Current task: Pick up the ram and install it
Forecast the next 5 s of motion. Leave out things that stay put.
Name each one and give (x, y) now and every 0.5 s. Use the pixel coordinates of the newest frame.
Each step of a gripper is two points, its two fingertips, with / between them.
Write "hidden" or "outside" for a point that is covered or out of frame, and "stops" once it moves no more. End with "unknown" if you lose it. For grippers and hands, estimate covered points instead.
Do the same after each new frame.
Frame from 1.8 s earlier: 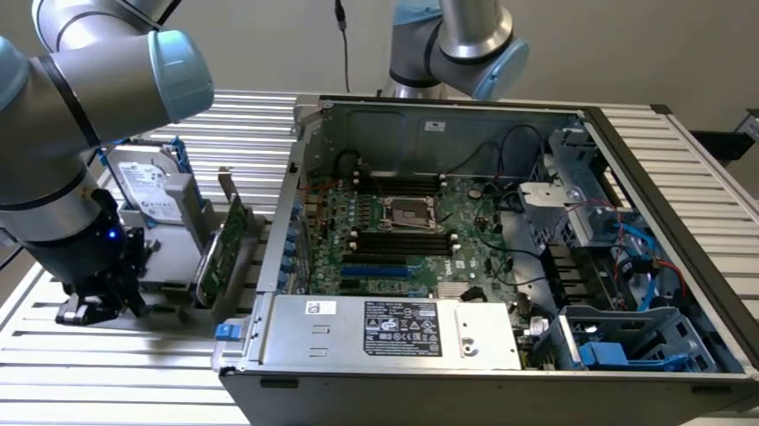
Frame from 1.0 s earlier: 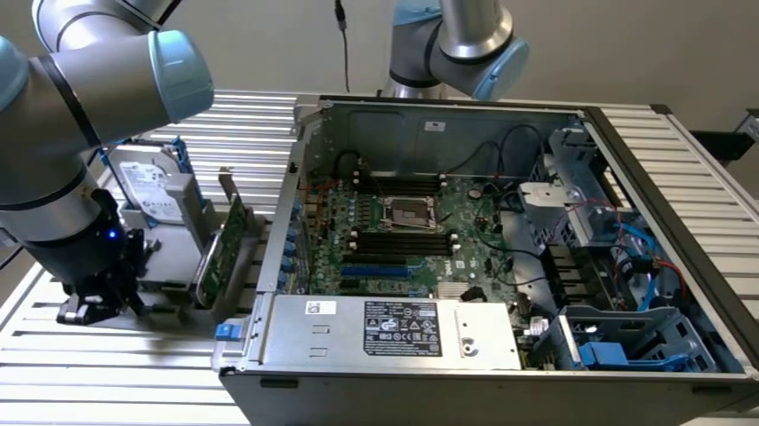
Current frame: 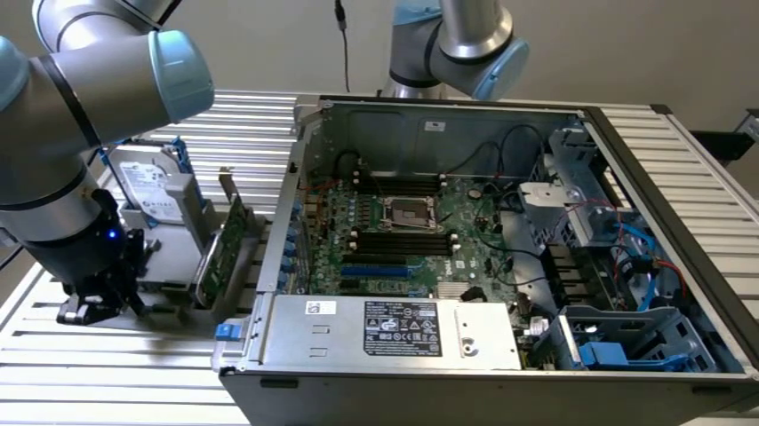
green RAM stick: (126, 308) (126, 308) (123, 305) (118, 297) (112, 289) (106, 281) (101, 273) (106, 268) (111, 263) (116, 258) (117, 238)
gripper: (129, 313)/(127, 315) (129, 313)/(128, 316) (129, 311)/(127, 314) (123, 306)/(121, 308) (115, 297)/(113, 300) (107, 286)/(105, 289) (107, 277)/(105, 280) (112, 272)/(110, 275) (117, 270)/(115, 273) (120, 260)/(118, 263) (121, 240)/(119, 242)

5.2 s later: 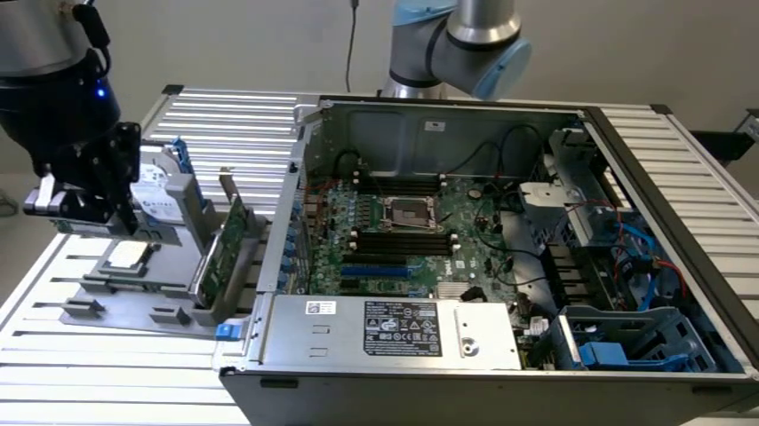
green RAM stick: (116, 231) (115, 208) (120, 191) (136, 183) (151, 175) (167, 168) (183, 160) (210, 156) (237, 152) (264, 149) (281, 147)
gripper: (121, 231)/(119, 234) (122, 210)/(120, 212) (124, 188)/(122, 191) (126, 171)/(124, 174) (146, 165)/(144, 168) (170, 163)/(168, 165) (195, 162)/(193, 164) (219, 161)/(218, 164) (245, 159)/(244, 161) (273, 151)/(272, 154) (290, 149)/(290, 152)

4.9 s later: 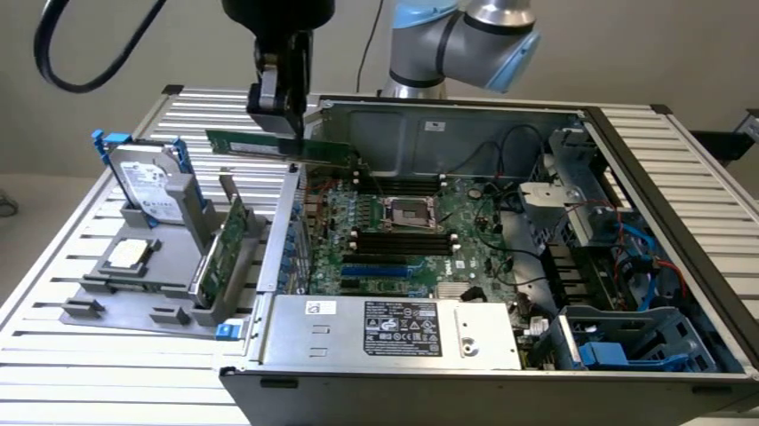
green RAM stick: (280, 147) (288, 148) (302, 150) (321, 150) (333, 150) (346, 150) (358, 149) (371, 147) (383, 146) (395, 145) (401, 144)
gripper: (289, 149)/(288, 152) (297, 151)/(296, 153) (313, 151)/(312, 154) (332, 151)/(332, 154) (342, 151)/(342, 154) (357, 151)/(356, 154) (374, 151)/(374, 153) (389, 150)/(389, 152) (399, 148)/(399, 150) (404, 146)/(404, 148) (409, 145)/(409, 147)

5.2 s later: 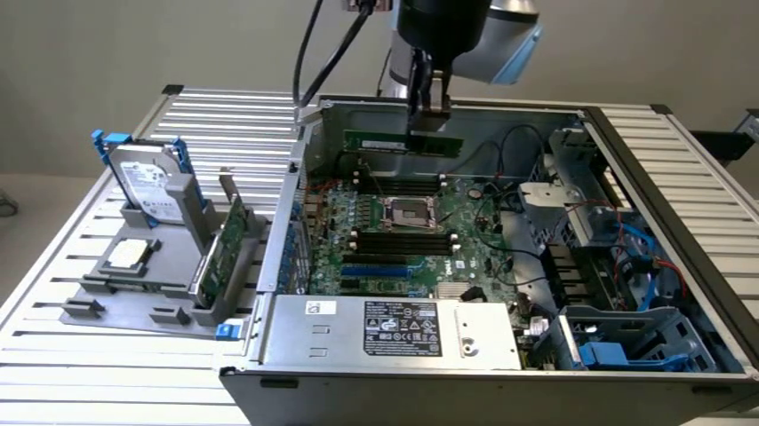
green RAM stick: (403, 143) (408, 143) (413, 144) (419, 144) (419, 146) (419, 146) (419, 146) (419, 146) (417, 155) (415, 167) (414, 176)
gripper: (411, 145)/(411, 147) (416, 144)/(416, 146) (421, 144)/(421, 146) (425, 145)/(426, 147) (426, 145)/(426, 147) (426, 145)/(426, 147) (426, 145)/(426, 147) (425, 146)/(426, 148) (424, 156)/(425, 158) (423, 169)/(424, 171) (422, 176)/(423, 179)

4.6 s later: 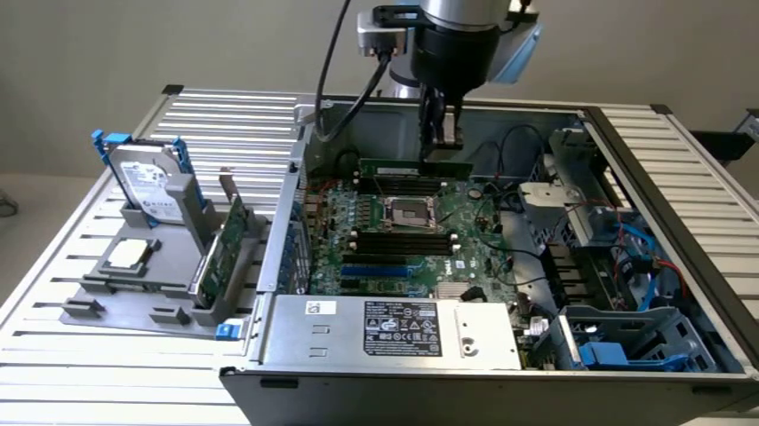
green RAM stick: (415, 169) (414, 177) (412, 184) (412, 190) (411, 195) (410, 200) (410, 205) (409, 210) (408, 216) (407, 221) (406, 226)
gripper: (423, 170)/(424, 172) (422, 178)/(423, 180) (421, 185)/(422, 187) (420, 190)/(421, 193) (419, 196)/(420, 198) (419, 201)/(419, 203) (418, 206)/(418, 208) (417, 211)/(417, 213) (416, 216)/(416, 218) (415, 220)/(415, 222) (414, 225)/(415, 227)

